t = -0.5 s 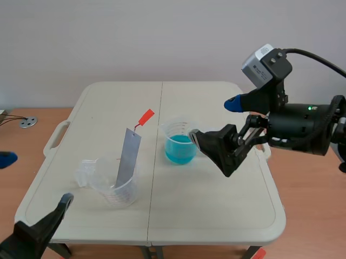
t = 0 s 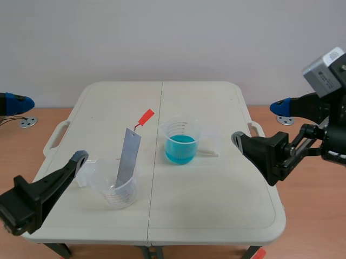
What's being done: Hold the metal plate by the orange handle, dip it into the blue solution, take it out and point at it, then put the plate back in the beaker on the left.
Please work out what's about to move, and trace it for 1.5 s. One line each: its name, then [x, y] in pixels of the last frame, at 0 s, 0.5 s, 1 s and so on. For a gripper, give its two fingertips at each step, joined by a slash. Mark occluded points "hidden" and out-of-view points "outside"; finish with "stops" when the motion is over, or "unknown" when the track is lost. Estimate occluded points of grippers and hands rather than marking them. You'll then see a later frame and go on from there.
robot's left gripper: [31, 111]/[80, 154] [29, 154]/[77, 203] stops
robot's right gripper: [241, 135]/[277, 110] [253, 148]/[291, 119] [254, 153]/[293, 125] [254, 153]/[293, 125]

